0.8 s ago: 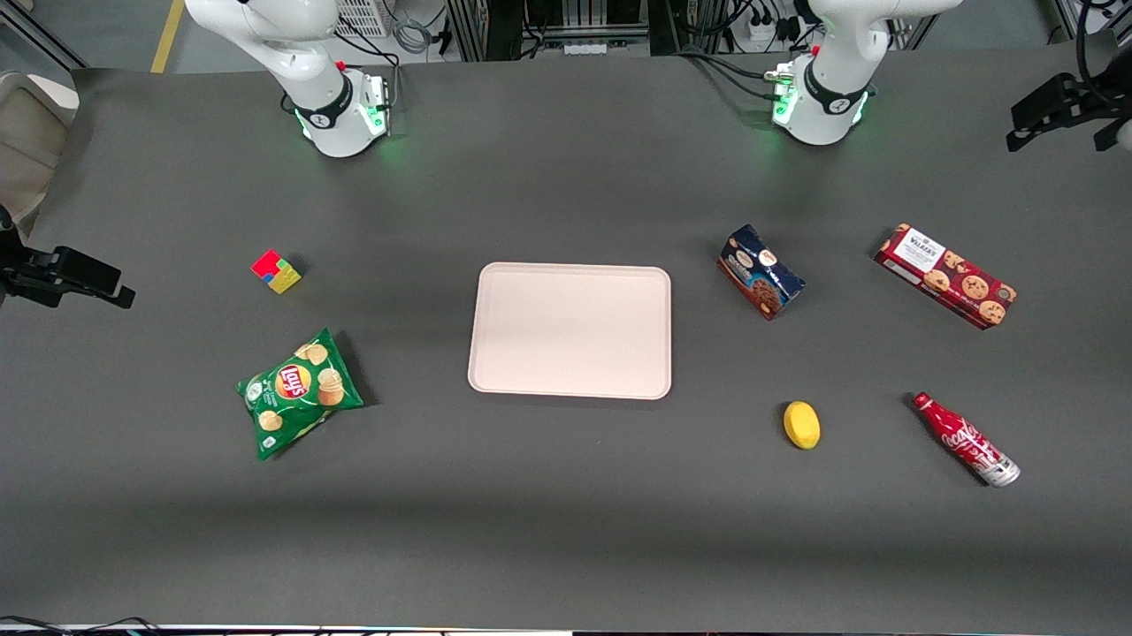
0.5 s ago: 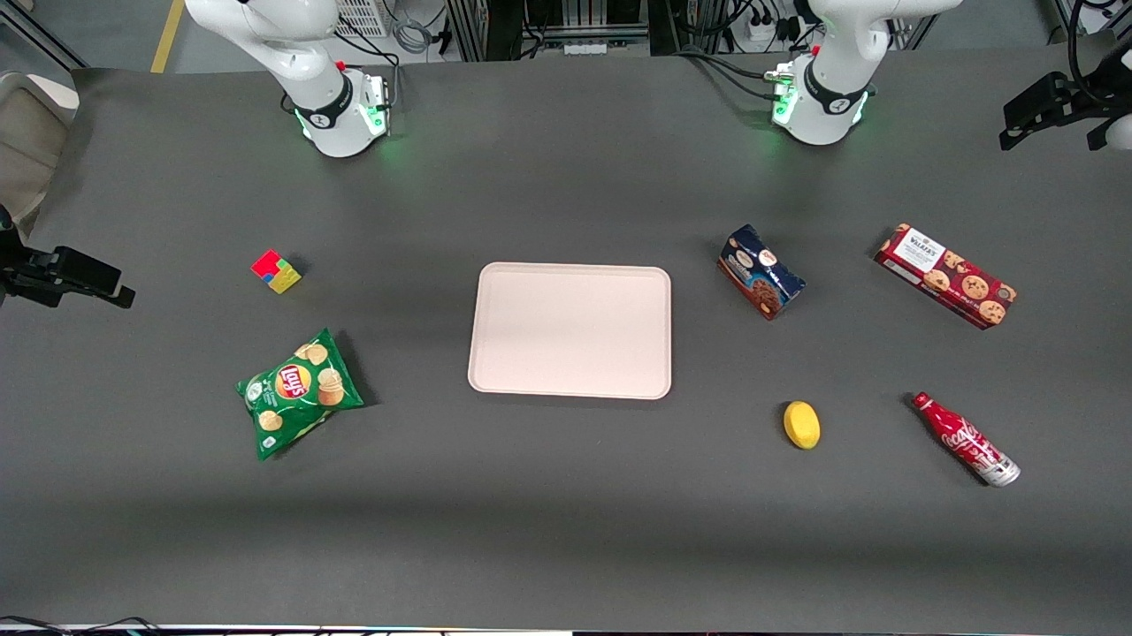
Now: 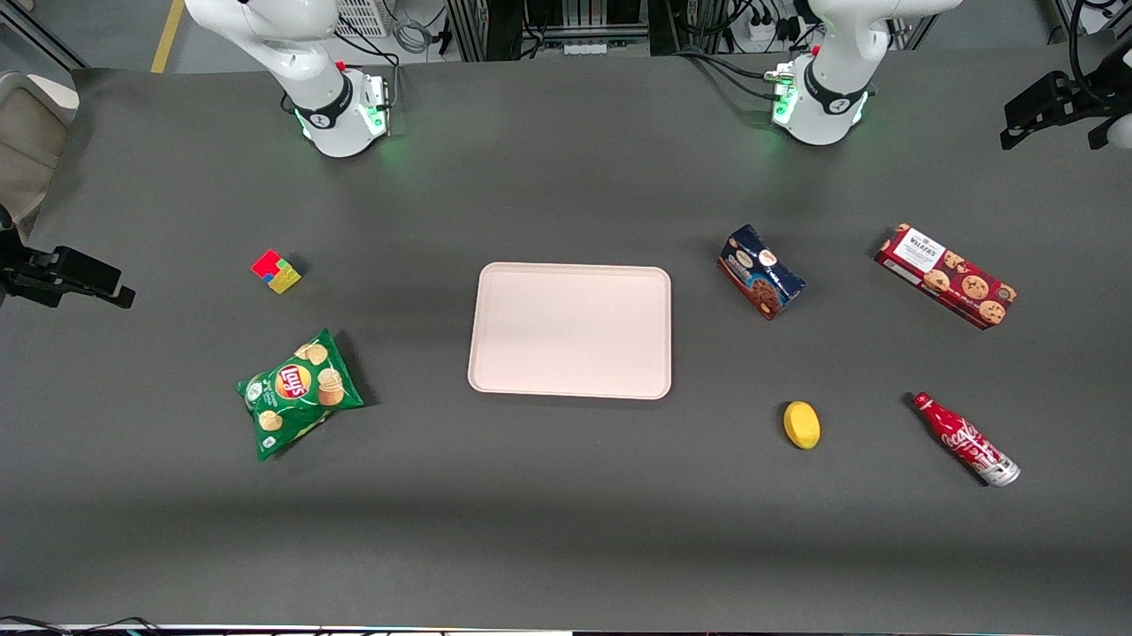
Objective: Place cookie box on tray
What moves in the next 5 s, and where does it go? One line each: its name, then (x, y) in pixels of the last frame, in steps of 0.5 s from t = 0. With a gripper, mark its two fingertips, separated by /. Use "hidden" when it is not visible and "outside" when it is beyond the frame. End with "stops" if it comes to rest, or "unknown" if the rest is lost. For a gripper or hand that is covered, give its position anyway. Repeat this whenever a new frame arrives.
right gripper: (1001, 134)/(1005, 147) (1003, 131)/(1007, 143) (1008, 128)/(1011, 141) (1012, 128)/(1015, 140) (1012, 129)/(1015, 141) (1012, 127)/(1015, 140) (1036, 58)/(1041, 70) (890, 84)/(897, 105) (821, 193)/(830, 209) (773, 267)/(783, 282) (762, 271)/(772, 289)

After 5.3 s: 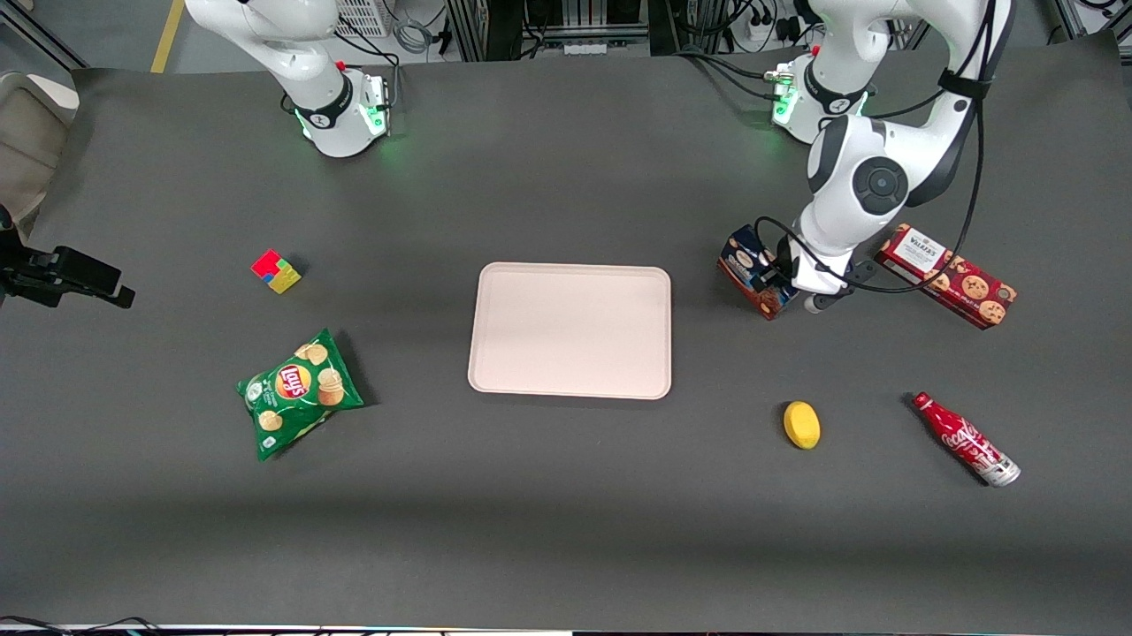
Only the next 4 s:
blue cookie box: (761, 270) (764, 263) (776, 246) hidden hidden hidden (654, 318) stops
right gripper: (757, 269)/(768, 286) (763, 255)/(774, 272) (773, 235)/(784, 253) (687, 204)/(712, 209) (647, 301)/(676, 302) (643, 311)/(672, 313) (642, 317)/(672, 319) (677, 293)/(704, 300) (875, 124)/(883, 150)

